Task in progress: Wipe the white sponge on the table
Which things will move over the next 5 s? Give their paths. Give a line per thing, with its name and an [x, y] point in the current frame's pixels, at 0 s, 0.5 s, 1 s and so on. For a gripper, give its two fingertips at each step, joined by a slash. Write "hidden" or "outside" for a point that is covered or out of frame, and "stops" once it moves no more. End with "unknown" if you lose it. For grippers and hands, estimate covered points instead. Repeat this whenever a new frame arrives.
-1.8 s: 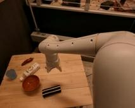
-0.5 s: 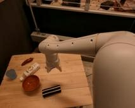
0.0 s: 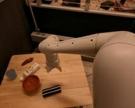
robot's right gripper: [48, 71]/[61, 69] [48, 69]/[61, 67] [47, 64]/[59, 63] [44, 64]/[56, 61] [42, 67]/[52, 62] [42, 68]/[52, 63] [41, 69]/[51, 63] [44, 69]/[53, 63] [43, 70]/[52, 64] [46, 69]/[51, 65] [46, 69]/[51, 66]

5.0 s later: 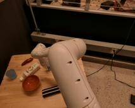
light blue sponge: [51, 66] [51, 66] [51, 67] [51, 67] [51, 67] [51, 67] [52, 67] [53, 69] [55, 70] hidden hidden
robot's right gripper: [46, 69]/[51, 66] [46, 69]/[51, 66] [46, 69]/[51, 66] [46, 69]/[50, 66] [48, 68]/[48, 67] [48, 68]/[48, 68] [47, 68]/[48, 67] [49, 70]/[50, 69] [51, 72]/[51, 71] [56, 72]/[56, 72] [60, 68]/[61, 68]

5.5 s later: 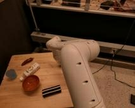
light blue sponge: hidden hidden hidden [49, 66] [48, 70] [53, 72] [58, 72] [63, 69] [64, 66] [63, 63] hidden
robot's right gripper: [60, 63]/[60, 62] [54, 60]/[54, 60] [47, 62]/[48, 62] [44, 66]/[45, 66] [44, 71]/[45, 71] [48, 74]/[48, 73] [53, 73]/[54, 73] [59, 70]/[59, 69] [61, 65]/[61, 65] [56, 62]/[57, 62] [49, 62]/[50, 62]

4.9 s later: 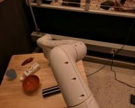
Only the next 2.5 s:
light blue sponge: hidden hidden [48, 70] [56, 75] [63, 74] [67, 68]
robot's right gripper: [51, 62]/[51, 61] [45, 65]/[45, 65] [44, 73]/[45, 72] [52, 77]/[52, 77] [58, 74]/[59, 74] [62, 67]/[63, 67]

